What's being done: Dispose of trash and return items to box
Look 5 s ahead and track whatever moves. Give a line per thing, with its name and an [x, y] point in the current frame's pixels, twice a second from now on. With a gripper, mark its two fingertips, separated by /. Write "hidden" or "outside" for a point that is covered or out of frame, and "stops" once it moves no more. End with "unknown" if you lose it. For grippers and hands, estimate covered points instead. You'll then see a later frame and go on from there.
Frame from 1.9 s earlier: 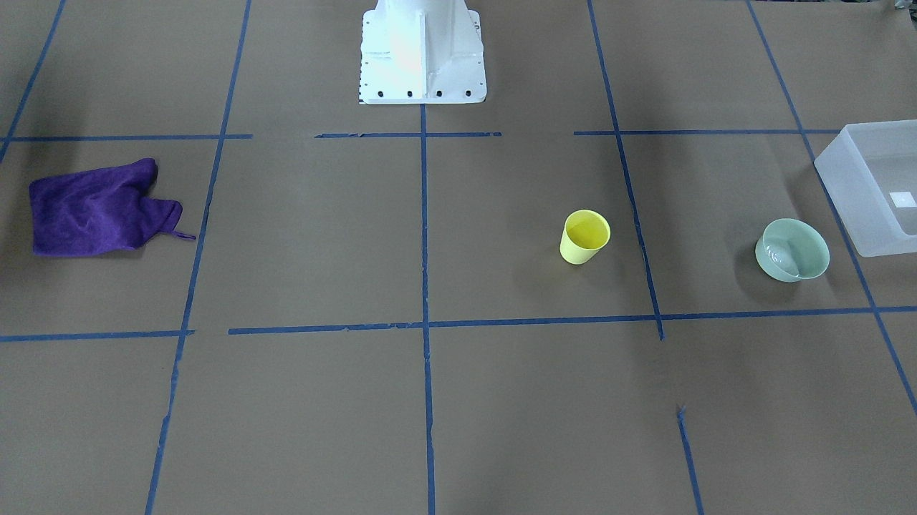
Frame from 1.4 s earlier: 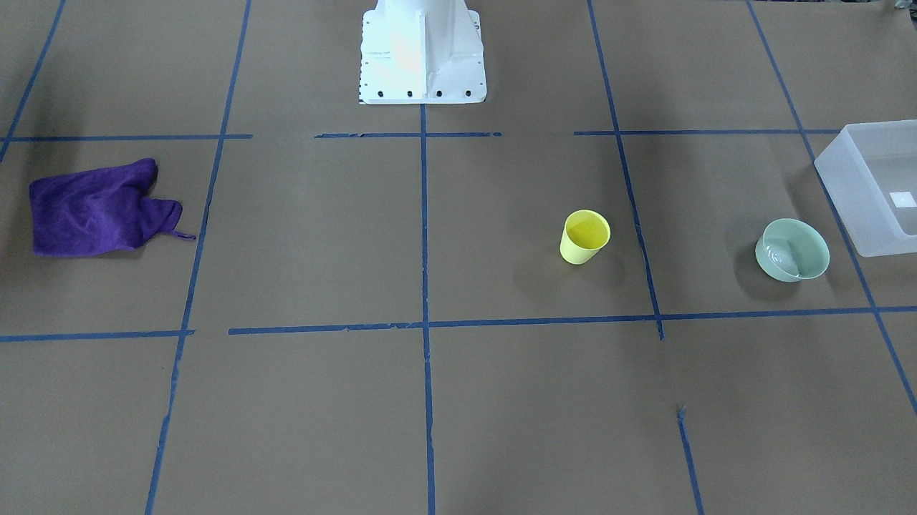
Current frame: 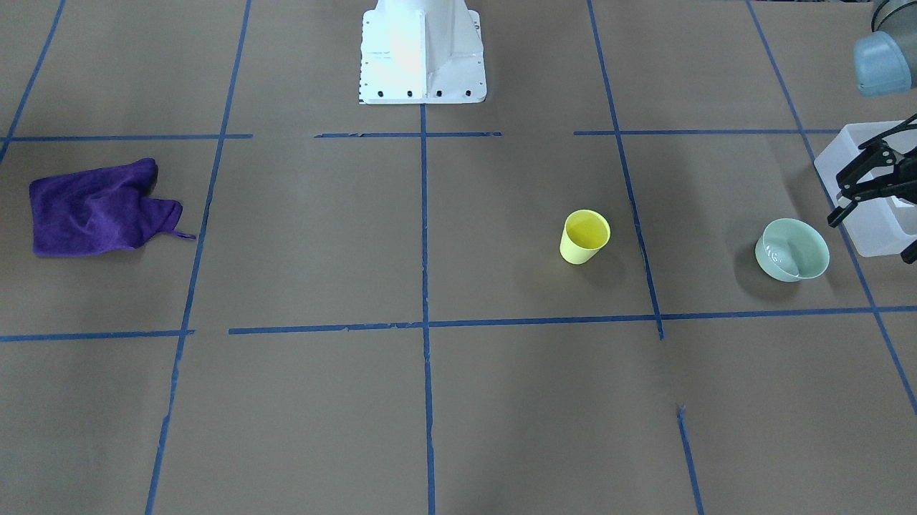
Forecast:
yellow cup: [583, 236] [583, 236] [583, 236] [583, 236] [592, 235] [641, 227] [690, 219] [741, 209] [799, 181] [858, 154] [891, 143]
robot's left gripper: [899, 260]/[830, 226] [764, 236]/[708, 207] [670, 229]/[628, 220] [645, 233]/[614, 233] [626, 232]/[598, 232] [599, 232]/[593, 232] [621, 227]/[620, 227] [783, 212]/[782, 211] outside outside outside/[916, 141]
robot's right gripper: outside [6, 222]/outside [18, 233]/outside [19, 240]/outside [18, 242]/outside [14, 247]/outside [19, 247]/outside stops

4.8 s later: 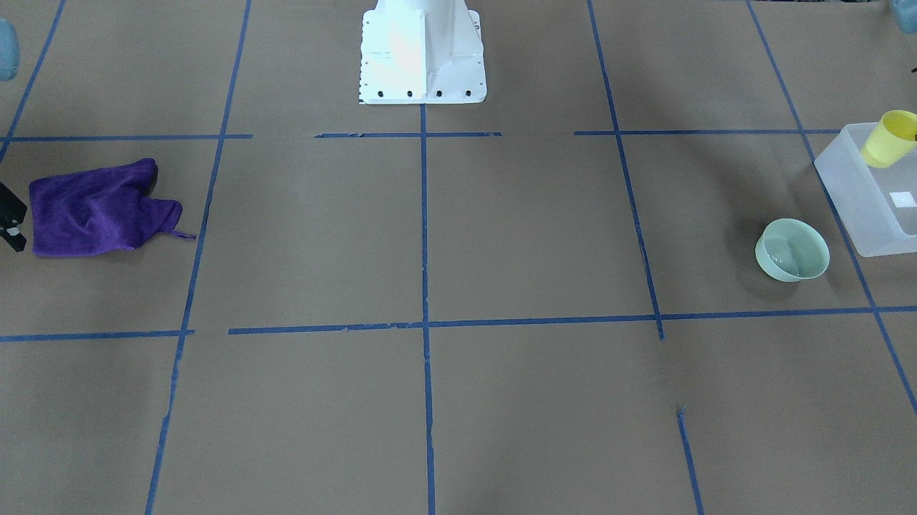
yellow cup: [891, 139] [892, 149] [892, 159] [896, 168] [903, 178] stops
purple cloth: [99, 212] [99, 212] [99, 212] [99, 212] [99, 212] [99, 212] [99, 212] [94, 214] [66, 225] [46, 233] hidden
robot's left gripper: outside [916, 143]/[915, 142] [914, 144]/[910, 143] outside/[899, 139] outside/[906, 156] outside outside stops
robot's right gripper: [23, 249]/outside [23, 249]/outside [22, 249]/outside [24, 249]/outside [32, 242]/outside [99, 211]/[37, 226] [141, 194]/[92, 206] [135, 200]/[92, 211] [107, 210]/[104, 211] outside outside

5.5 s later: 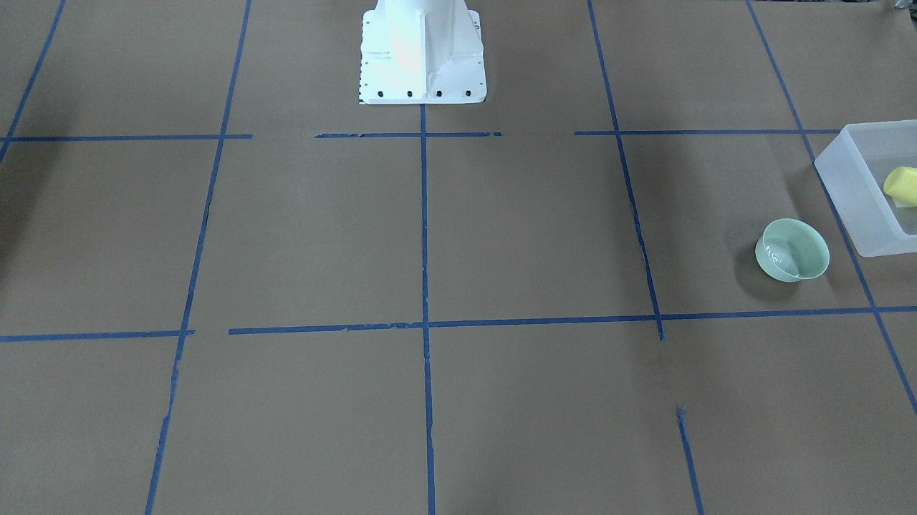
pale green bowl: [792, 250] [792, 250] [792, 250] [792, 250] [792, 250] [775, 240] [755, 228] [820, 194] [882, 163] [898, 184] [914, 205]
robot's left gripper: outside outside [913, 239]/[858, 228] [867, 236]/[831, 230] [843, 241]/[812, 239] [813, 246]/[793, 245] [783, 234]/[781, 233] [836, 196]/[835, 195] outside outside outside

